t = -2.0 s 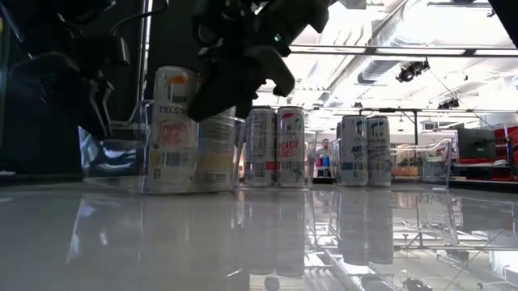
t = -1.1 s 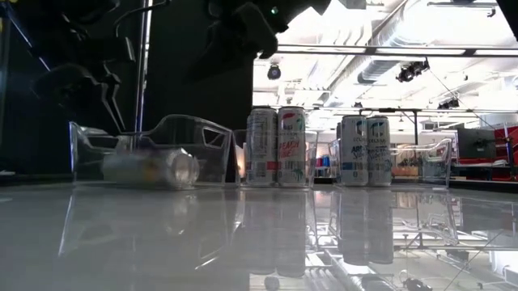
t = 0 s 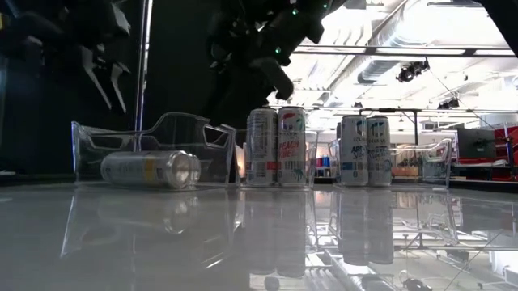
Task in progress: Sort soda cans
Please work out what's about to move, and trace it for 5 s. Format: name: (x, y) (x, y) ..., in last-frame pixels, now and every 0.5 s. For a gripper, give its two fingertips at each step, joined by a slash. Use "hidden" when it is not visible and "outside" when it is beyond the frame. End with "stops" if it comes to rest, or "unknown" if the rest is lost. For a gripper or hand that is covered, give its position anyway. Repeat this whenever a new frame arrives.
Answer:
clear plastic bin: (154, 154) (158, 151) (160, 150) (161, 150) (163, 150) (175, 150) (197, 150) (215, 150) (218, 151) (223, 152) (228, 153)
white and orange Celsius can: (146, 169) (147, 168) (144, 168) (146, 168) (148, 167) (158, 169) (180, 171) (198, 170) (201, 169) (206, 169) (211, 170)
white and orange Celsius can: (160, 169) (172, 169) (175, 168) (181, 168) (190, 168) (203, 169) (230, 169) (244, 168) (240, 161) (236, 135) (231, 109)
left gripper: (111, 110)/(125, 113) (119, 78)/(127, 70) (111, 97)/(116, 90) (116, 97)/(123, 90) (124, 102)/(132, 96) (121, 120)/(129, 116) (129, 129)/(138, 126) (140, 130)/(150, 126) (150, 123)/(159, 119) (170, 84)/(174, 74) (190, 44)/(190, 29)
right gripper: (199, 121)/(212, 124) (176, 91)/(191, 99) (151, 35)/(159, 55) (160, 80)/(181, 96) (167, 135)/(193, 137) (190, 165)/(224, 161) (229, 180)/(256, 175) (246, 182)/(267, 177) (239, 174)/(258, 171) (229, 149)/(244, 148) (219, 123)/(231, 126)

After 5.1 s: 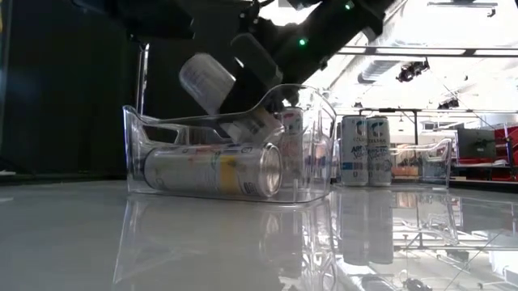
white and orange Celsius can: (231, 103) (220, 103) (210, 101) (205, 99) (193, 66) (219, 86) (265, 49) (270, 53) (271, 54) (272, 58) (277, 76)
left gripper: (194, 36)/(193, 20) (185, 49)/(190, 39) (176, 59)/(185, 53) (164, 58)/(173, 53) (142, 36)/(149, 21) (149, 35)/(155, 29) (184, 16)/(190, 7) (232, 46)/(236, 24) (258, 36)/(265, 11) (262, 40)/(267, 18) (268, 56)/(276, 39)
right gripper: (217, 118)/(228, 121) (209, 118)/(221, 121) (201, 118)/(213, 121) (194, 118)/(207, 120) (186, 86)/(199, 87) (211, 102)/(222, 103) (247, 53)/(255, 62) (253, 53)/(261, 62) (253, 54)/(261, 63) (253, 60)/(261, 68) (274, 66)/(281, 72)

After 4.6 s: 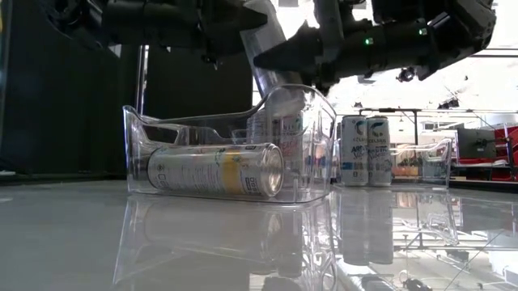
white and orange Celsius can: (215, 170) (213, 170) (211, 170) (211, 170) (212, 170) (212, 170) (212, 170) (212, 170) (214, 159) (215, 149) (231, 99)
white and orange Celsius can: (273, 59) (278, 81) (283, 102) (286, 116) (287, 127) (288, 132) (288, 132) (288, 132) (289, 133) (290, 134) (295, 134)
left gripper: (262, 40)/(268, 19) (269, 60)/(278, 44) (275, 80)/(288, 68) (281, 73)/(291, 60) (285, 60)/(292, 45) (235, 70)/(242, 58) (148, 97)/(156, 91) (109, 120)/(117, 116) (114, 117)/(120, 111) (118, 114)/(123, 106) (118, 83)/(119, 68)
right gripper: (253, 61)/(261, 70) (279, 67)/(286, 73) (306, 73)/(311, 77) (315, 66)/(320, 69) (321, 55)/(326, 58) (284, 69)/(298, 71) (218, 100)/(250, 99) (167, 144)/(212, 139) (169, 148)/(208, 143) (172, 151)/(204, 147) (191, 81)/(212, 87)

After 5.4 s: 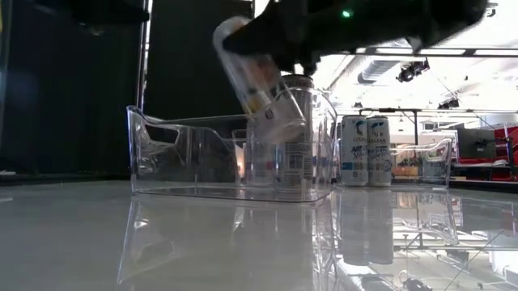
white and orange Celsius can: (259, 79) (259, 64) (252, 81) (251, 82) (253, 84) (250, 88) (256, 83) (285, 98) (291, 122) stops
left gripper: (146, 23)/(150, 15) (202, 24)/(211, 17) (247, 39)/(253, 10) (249, 55)/(254, 18) (251, 58)/(255, 21) (248, 58)/(251, 28) (256, 46)/(261, 22) (279, 57)/(294, 33) (285, 70)/(312, 36) (287, 34)/(298, 3) (245, 24)/(249, 14)
right gripper: (223, 44)/(235, 58) (227, 24)/(238, 42) (219, 41)/(231, 57) (218, 43)/(231, 58) (219, 44)/(233, 60) (235, 47)/(262, 63) (281, 23)/(289, 39) (313, 3)/(319, 4) (317, 18)/(322, 23) (284, 27)/(299, 44) (302, 65)/(312, 72)

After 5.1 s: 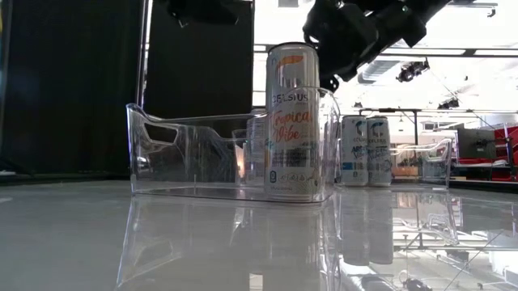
clear plastic bin: (233, 153) (233, 153) (242, 153) stops
left gripper: (237, 22)/(239, 16) (235, 25)/(237, 19) (234, 26)/(236, 4) (232, 24)/(234, 1) (207, 26)/(208, 4) (177, 30)/(176, 7) (117, 13)/(118, 3) outside outside outside outside
right gripper: (306, 73)/(314, 78) (304, 76)/(312, 81) (312, 81)/(322, 83) (308, 51)/(316, 62) (286, 29)/(289, 45) (261, 13)/(259, 31) (241, 1)/(236, 14) (242, 0)/(237, 2) stops

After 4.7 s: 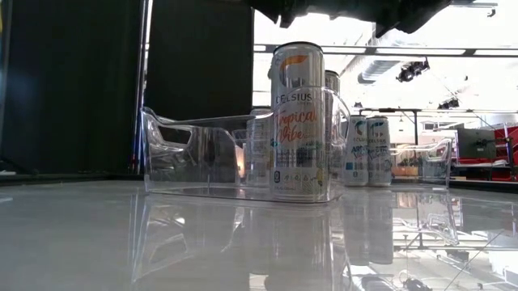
white and orange Celsius can: hidden hidden hidden hidden hidden hidden hidden hidden hidden (108, 36) (203, 60)
right gripper: (243, 0)/(238, 0) (243, 0)/(238, 0) (243, 0)/(238, 0) (243, 0)/(238, 0) (243, 0)/(238, 0) (243, 0)/(238, 0) (243, 0)/(238, 0) (247, 0)/(242, 1) (269, 0)/(265, 5) (310, 7)/(302, 25) (353, 17)/(338, 52)

